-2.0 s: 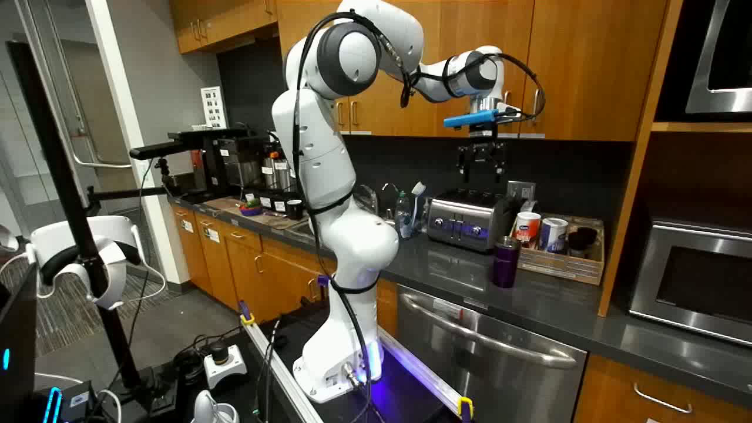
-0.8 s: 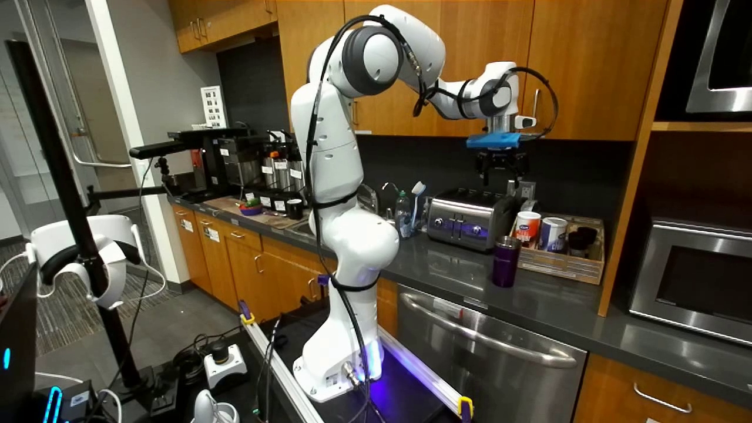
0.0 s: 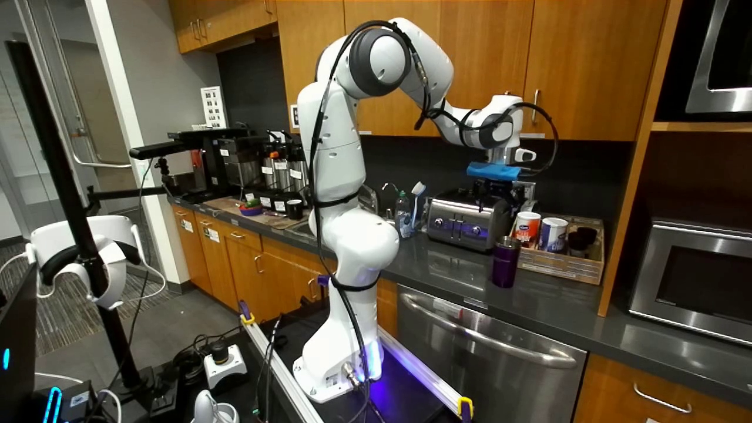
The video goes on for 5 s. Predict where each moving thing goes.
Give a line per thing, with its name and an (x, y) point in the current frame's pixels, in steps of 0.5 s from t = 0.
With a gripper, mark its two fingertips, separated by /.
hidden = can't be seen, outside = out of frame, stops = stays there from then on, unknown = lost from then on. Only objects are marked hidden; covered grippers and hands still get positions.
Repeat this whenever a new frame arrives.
gripper: (510, 218)/(483, 212) (506, 219)/(478, 216) (504, 222)/(477, 219) (510, 234)/(482, 230) (508, 233)/(481, 229) (502, 242)/(474, 237) (500, 243)/(473, 237) (500, 243)/(474, 236) (505, 242)/(478, 237) (505, 250)/(478, 246) (505, 250)/(478, 247)

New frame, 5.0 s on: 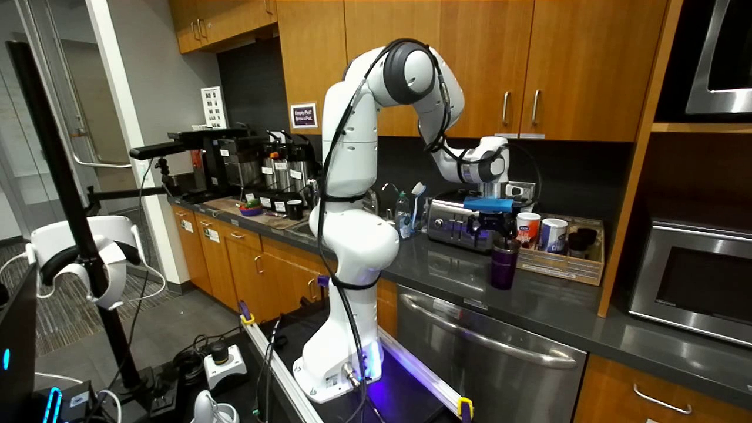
gripper: (505, 250)/(478, 247) (505, 250)/(478, 247) (507, 242)/(480, 244) (503, 242)/(476, 246) (502, 241)/(475, 244) (502, 241)/(475, 245) (502, 241)/(475, 245) (502, 245)/(475, 248) (504, 246)/(478, 249) (497, 248)/(470, 252) (482, 245)/(457, 247)

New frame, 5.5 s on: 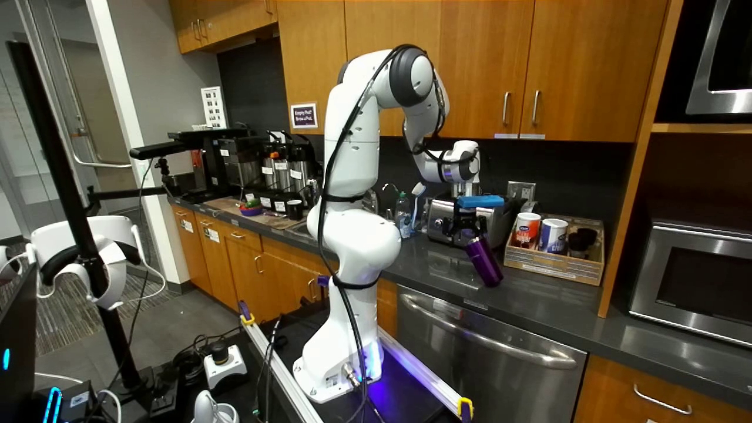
gripper: (476, 246)/(453, 248) (476, 246)/(453, 248) (477, 244)/(454, 247) (477, 233)/(457, 241) (476, 233)/(457, 242) (476, 232)/(457, 242) (479, 223)/(461, 233) (480, 227)/(461, 236) (483, 227)/(464, 236) (489, 237)/(470, 244) (490, 244)/(471, 250)

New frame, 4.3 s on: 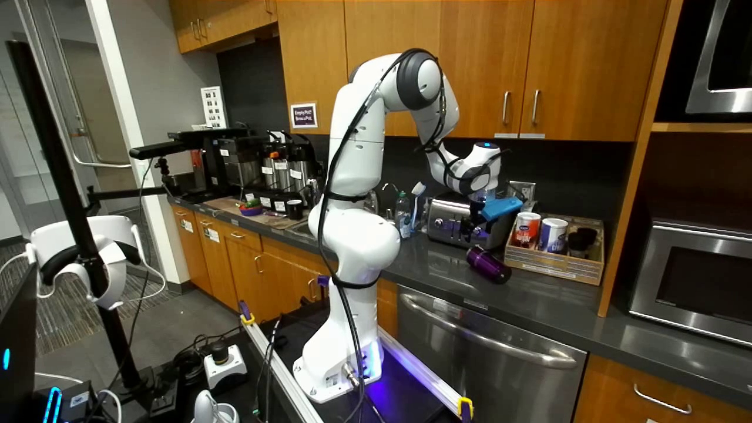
gripper: (487, 233)/(469, 241) (490, 242)/(471, 249) (488, 249)/(470, 254) (489, 253)/(470, 258) (489, 255)/(472, 260) (489, 258)/(472, 263) (490, 261)/(473, 266) (490, 262)/(474, 266) (486, 261)/(472, 266) (482, 258)/(471, 264) (473, 256)/(464, 261)

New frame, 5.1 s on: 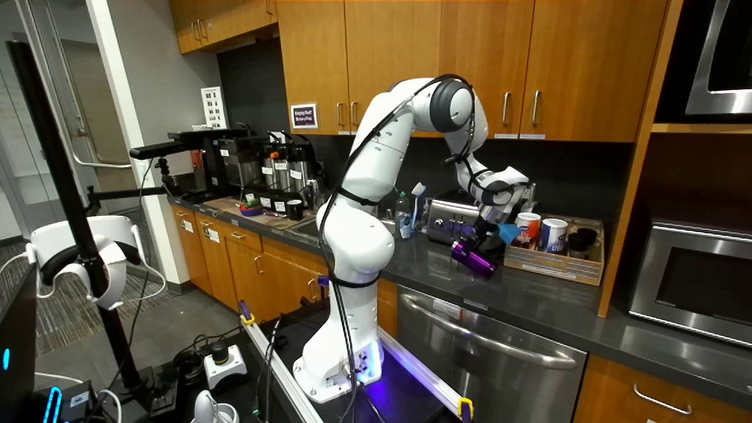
purple travel tumbler: (472, 258) (465, 255) (459, 251) (457, 248) (455, 245) (454, 244) stops
gripper: (470, 254)/(462, 260) (461, 251)/(456, 257) (453, 245)/(453, 251) (447, 239)/(451, 245) (446, 237)/(451, 242) (446, 236)/(451, 241) (447, 234)/(451, 240) (448, 231)/(450, 238) stops

